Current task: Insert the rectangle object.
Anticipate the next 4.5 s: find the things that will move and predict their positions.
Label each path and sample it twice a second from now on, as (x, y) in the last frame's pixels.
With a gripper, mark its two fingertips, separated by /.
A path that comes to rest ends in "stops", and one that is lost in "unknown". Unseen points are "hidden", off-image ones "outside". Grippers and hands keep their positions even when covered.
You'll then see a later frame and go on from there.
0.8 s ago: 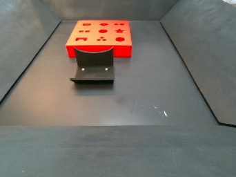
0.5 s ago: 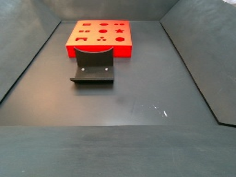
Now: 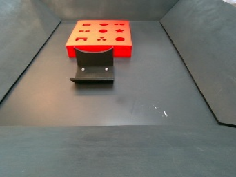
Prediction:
purple rectangular peg: hidden hidden hidden (101, 3) (94, 3) (88, 5) (85, 7) (86, 9) (87, 12) (88, 17)
robot gripper: outside outside outside outside outside outside (79, 1)/(90, 2) (80, 3)/(91, 4) (82, 6)/(93, 7) (83, 14)/(93, 15)

